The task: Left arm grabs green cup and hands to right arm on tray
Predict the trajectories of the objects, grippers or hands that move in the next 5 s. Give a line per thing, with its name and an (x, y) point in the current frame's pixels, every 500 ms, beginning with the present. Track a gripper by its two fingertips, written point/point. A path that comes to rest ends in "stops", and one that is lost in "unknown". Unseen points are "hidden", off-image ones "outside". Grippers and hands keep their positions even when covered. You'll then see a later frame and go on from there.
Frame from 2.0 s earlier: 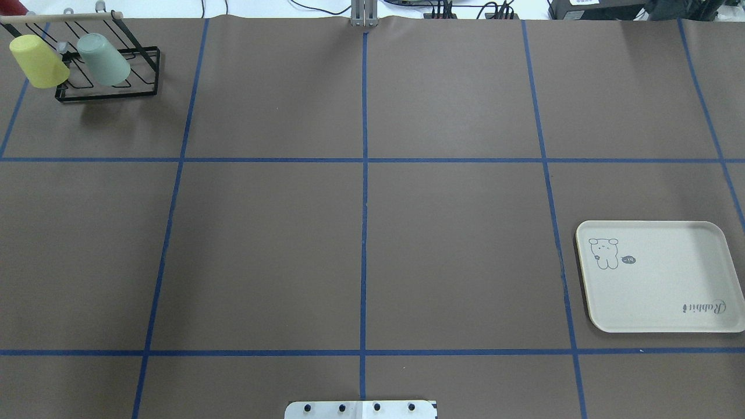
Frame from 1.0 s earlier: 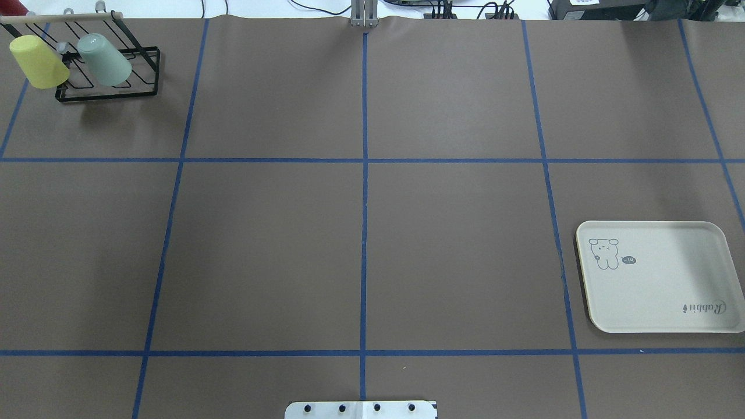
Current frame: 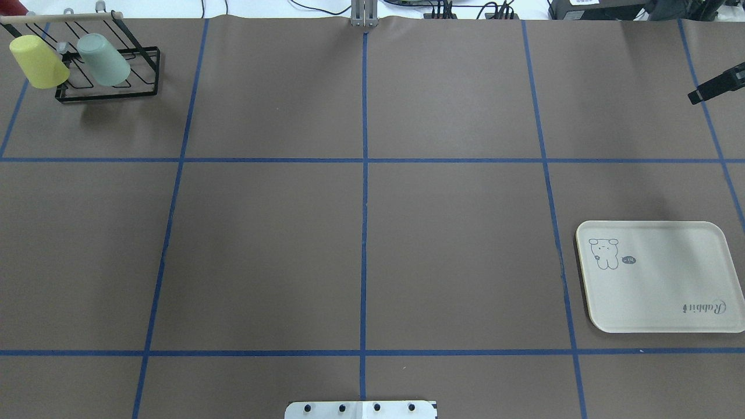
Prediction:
pale green cup: (104, 59) (104, 59) (104, 59) (104, 59) (104, 59) (108, 59) (106, 56) (98, 48) (80, 36) (61, 13) (66, 5)
robot's left gripper: outside (30, 28)/(76, 36) (66, 37)/(108, 45) (76, 44)/(117, 52) (77, 46)/(118, 54) (84, 49)/(116, 55) (85, 48)/(113, 53) (79, 38)/(107, 43) (59, 26)/(87, 28) (29, 3)/(55, 2) outside
robot's right gripper: (686, 100)/(726, 83) (678, 104)/(717, 87) (676, 103)/(715, 86) (675, 101)/(714, 84) (675, 101)/(714, 84) (675, 101)/(714, 84) (675, 101)/(714, 84) (674, 101)/(713, 84) (674, 101)/(713, 84) (674, 101)/(713, 84) (660, 102)/(697, 86)

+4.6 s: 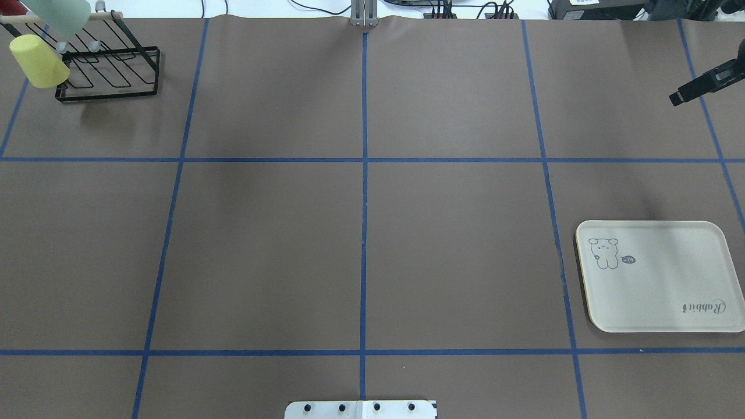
pale green cup: (57, 7) (69, 5) (133, 21) (199, 49) (258, 86) (309, 127) (339, 138) (351, 147) (363, 156) (372, 162) (379, 170)
robot's left gripper: outside outside (98, 17)/outside (169, 53)/(192, 26) (228, 94)/(251, 59) (279, 142)/(303, 105) (304, 152)/(324, 109) (328, 172)/(348, 128) (331, 178)/(352, 134) (335, 178)/(357, 132) (343, 189)/(365, 145)
robot's right gripper: (673, 101)/(712, 83) (653, 98)/(691, 85) (621, 75)/(657, 76) (591, 71)/(620, 84) (568, 68)/(587, 90) (541, 74)/(547, 103) (532, 85)/(522, 119) (503, 110)/(479, 145) (474, 115)/(443, 160) (449, 132)/(418, 177) (442, 125)/(410, 172)

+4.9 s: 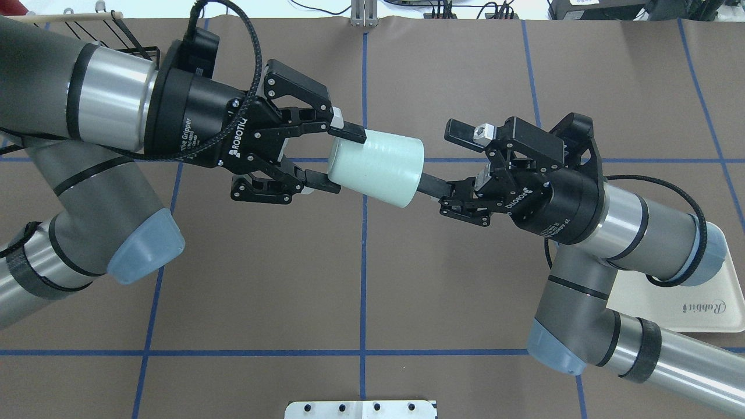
pale green cup: (377, 166) (386, 181) (390, 185) (390, 181) (392, 177) (395, 172) (400, 168) (433, 119) (487, 99) (567, 79) (637, 90)
robot's left gripper: (341, 185)/(363, 141) (348, 197)/(371, 153) (352, 200)/(375, 156) (352, 200)/(375, 156) (353, 199)/(377, 155) (347, 193)/(380, 126) (339, 187)/(371, 125) (299, 166)/(327, 113) (224, 126)/(252, 86) (96, 118)/(128, 99) outside/(18, 131)
robot's right gripper: (444, 127)/(411, 174) (433, 123)/(401, 170) (421, 128)/(396, 166) (406, 139)/(396, 154) (403, 143)/(398, 151) (404, 146)/(403, 149) (410, 134)/(409, 136) (431, 96)/(431, 99) (485, 77)/(487, 78) (574, 52)/(575, 53) (637, 96)/(639, 96)

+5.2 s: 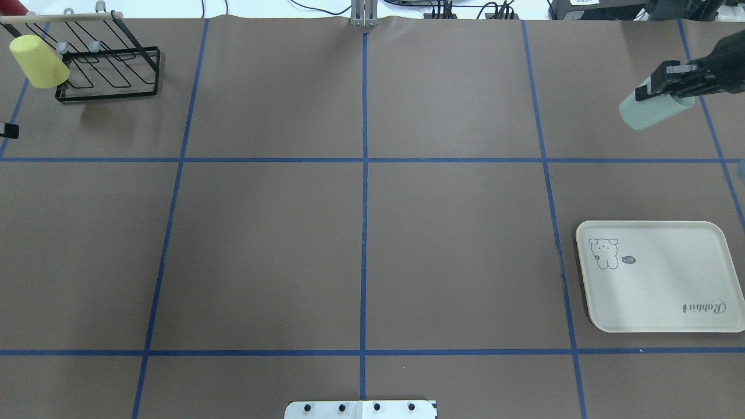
pale green cup: (655, 104) (683, 170) (687, 202) (690, 228) (688, 248) (672, 249) (662, 249) stops
robot's right gripper: (650, 116)/(652, 116) (665, 188)/(667, 187) (684, 227)/(687, 226) (680, 246)/(682, 246) (668, 252)/(671, 251) (655, 250)/(657, 250) (635, 250)/(653, 244) (638, 244)/(680, 233) (674, 211)/(717, 200) outside outside

